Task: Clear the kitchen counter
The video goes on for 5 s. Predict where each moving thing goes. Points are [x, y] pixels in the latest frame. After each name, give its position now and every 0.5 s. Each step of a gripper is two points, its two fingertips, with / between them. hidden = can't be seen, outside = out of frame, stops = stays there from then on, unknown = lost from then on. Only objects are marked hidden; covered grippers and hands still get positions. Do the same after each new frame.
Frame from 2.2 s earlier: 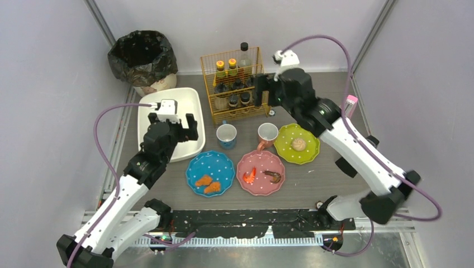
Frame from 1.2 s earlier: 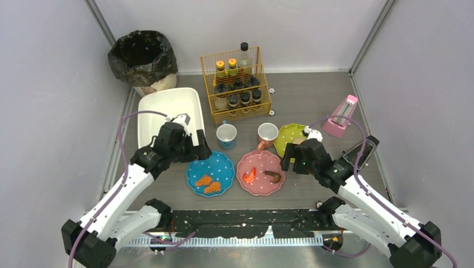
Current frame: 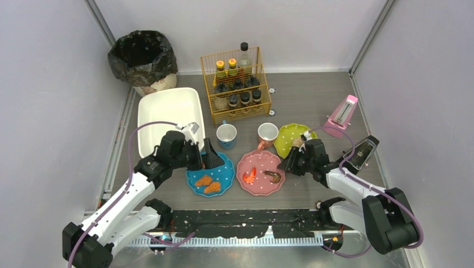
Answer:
pink dotted plate: [261, 172] [260, 169] [264, 170] [262, 166] [264, 154] [266, 146] [257, 132] [248, 118] [194, 76] [134, 39] [119, 38]
orange shrimp: [250, 175] [249, 170] [253, 166] [250, 162] [252, 149] [253, 140] [244, 127] [235, 115] [182, 77] [124, 43] [120, 43]
brown shrimp: [273, 176] [271, 175] [275, 177] [273, 173] [274, 163] [276, 155] [268, 141] [260, 127] [210, 81] [151, 42] [132, 45]
robot's left gripper: [207, 163]/[223, 161] [211, 165]/[227, 163] [219, 167]/[234, 164] [229, 167]/[242, 163] [243, 161]/[251, 157] [250, 155]/[253, 153] [253, 150]/[255, 148] [241, 133]/[242, 131] [191, 82]/[191, 78] [123, 49]/[123, 44] [109, 46]/[112, 42]
robot's right gripper: [279, 167]/[283, 169] [281, 168]/[282, 169] [287, 173]/[288, 173] [283, 169]/[284, 170] [285, 157]/[286, 157] [290, 155]/[291, 155] [292, 152]/[293, 152] [290, 128]/[305, 134] [298, 128]/[317, 132] [302, 127]/[323, 131] [304, 126]/[326, 131]

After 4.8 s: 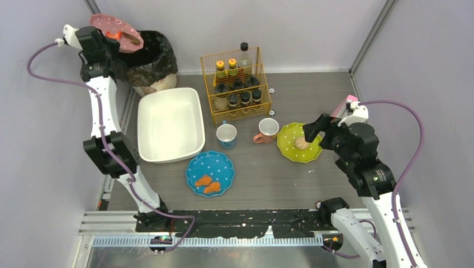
pink dotted plate: [116, 33] [125, 45] [132, 41] [119, 36] [133, 72] [165, 118] [170, 112] [173, 111] [175, 115] stops
orange shrimp: [113, 34] [131, 58] hidden hidden hidden hidden hidden hidden hidden hidden hidden
brown shrimp: [131, 38] [134, 56] hidden hidden hidden hidden hidden hidden hidden hidden hidden
robot's left gripper: [111, 44]/[112, 39] [113, 44]/[118, 42] [110, 32]/[115, 31] [94, 28]/[98, 25] [115, 83]/[118, 80] [147, 121]/[149, 118] [153, 114]/[155, 111] [158, 120]/[164, 111] [154, 123]/[169, 109] [163, 130]/[185, 123] [155, 167]/[176, 162]
robot's right gripper: [304, 126]/[326, 130] [304, 128]/[325, 132] [304, 128]/[326, 132] [305, 129]/[326, 132] [304, 134]/[325, 137] [302, 138]/[323, 140] [301, 138]/[322, 140] [296, 141]/[316, 143] [281, 151]/[299, 153] [249, 164]/[265, 165] [229, 171]/[238, 171]

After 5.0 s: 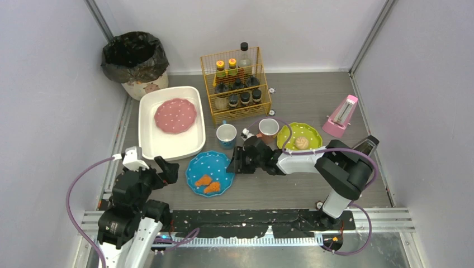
blue dotted plate: [210, 173] [223, 175] [235, 176] [244, 166] [242, 162] [243, 160] [240, 145] [209, 102] [162, 61] [119, 38] hidden
fried chicken piece: [204, 181] [216, 182] [228, 183] [237, 173] [235, 169] [235, 167] [233, 156] [207, 113] [168, 70] [130, 45] [127, 44]
fried chicken piece: [213, 188] [225, 189] [237, 190] [246, 181] [245, 177] [245, 176] [244, 164] [220, 117] [181, 68] [141, 43] [134, 46]
robot's left gripper: [156, 168]/[177, 163] [177, 176]/[193, 171] [189, 174]/[203, 167] [204, 168]/[215, 161] [215, 162]/[224, 157] [224, 158]/[227, 156] [223, 144]/[224, 143] [191, 106]/[192, 103] [146, 74]/[146, 70] [106, 50]/[107, 46] [98, 33]/[100, 30]
robot's right gripper: [227, 171]/[235, 171] [226, 169]/[227, 169] [256, 174]/[257, 174] [267, 167]/[269, 167] [266, 161]/[267, 162] [266, 160]/[267, 160] [265, 142]/[277, 142] [282, 134]/[302, 134] [291, 133]/[313, 132] [293, 133]/[317, 131] [293, 132]/[317, 130]

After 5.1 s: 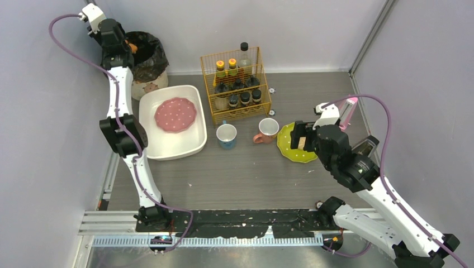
blue dotted plate: hidden hidden [107, 25] [145, 73] [169, 104] [173, 109] [174, 110] stops
robot's left gripper: [97, 34]/[100, 32] [97, 26]/[101, 25] [90, 33]/[93, 29] [130, 88]/[131, 84] [153, 113]/[154, 110] [160, 118]/[161, 115] [160, 120]/[166, 103] [157, 122]/[172, 107] [170, 122]/[189, 113] [177, 154]/[197, 149] [178, 158]/[197, 153]
robot's right gripper: [292, 132]/[316, 130] [289, 134]/[313, 131] [295, 137]/[318, 134] [296, 141]/[319, 137] [294, 142]/[317, 138] [294, 143]/[318, 139] [290, 144]/[313, 142] [292, 145]/[316, 146] [302, 145]/[324, 153] [309, 154]/[319, 163] [307, 155]/[310, 159]

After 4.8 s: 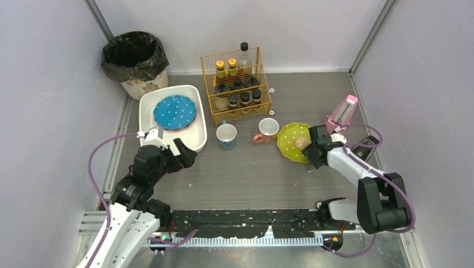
green dotted plate: [299, 142] [292, 146] [267, 174] [250, 178] [241, 174] [238, 173] [237, 169] [226, 145] [192, 90] [136, 48] [107, 28]
round beige bun: [301, 143] [294, 146] [270, 172] [253, 176] [244, 172] [241, 170] [239, 166] [228, 142] [193, 87] [137, 44] [109, 25]
robot's left gripper: [176, 157]/[195, 152] [183, 159]/[201, 154] [194, 161]/[211, 156] [206, 173]/[221, 167] [212, 175]/[225, 168] [218, 171]/[226, 168] [220, 166]/[222, 165] [209, 147]/[211, 145] [176, 101]/[177, 97] [122, 63]/[122, 58] [96, 39]/[97, 33]
robot's right gripper: [306, 155]/[313, 163] [307, 160]/[308, 161] [290, 179]/[291, 180] [272, 180]/[273, 181] [262, 173]/[263, 173] [260, 173]/[261, 173] [260, 167]/[262, 168] [267, 145]/[282, 146] [282, 141]/[302, 140] [287, 140]/[308, 138] [288, 135]/[311, 133]

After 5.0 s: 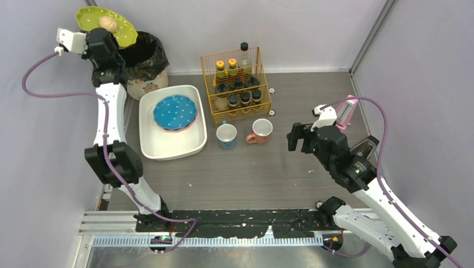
green dotted plate: [107, 28] hidden hidden [116, 33] [145, 74] [167, 110] [171, 109] [173, 107] [174, 110] stops
round beige bun: [108, 24] [131, 38] hidden hidden hidden hidden hidden hidden hidden hidden hidden
robot's left gripper: [97, 40]/[98, 34] [89, 27]/[93, 24] [94, 30]/[98, 27] [97, 39]/[100, 34] [134, 88]/[135, 84] [153, 119]/[154, 115] [158, 116]/[159, 112] [158, 114]/[165, 98] [160, 120]/[174, 105] [176, 119]/[195, 110] [170, 152]/[190, 148]
robot's right gripper: [288, 135]/[311, 133] [287, 137]/[310, 134] [286, 139]/[309, 135] [289, 139]/[312, 135] [290, 142]/[313, 139] [290, 143]/[312, 139] [290, 144]/[312, 140] [288, 145]/[310, 141] [284, 147]/[306, 144] [272, 142]/[294, 138] [267, 127]/[284, 126]

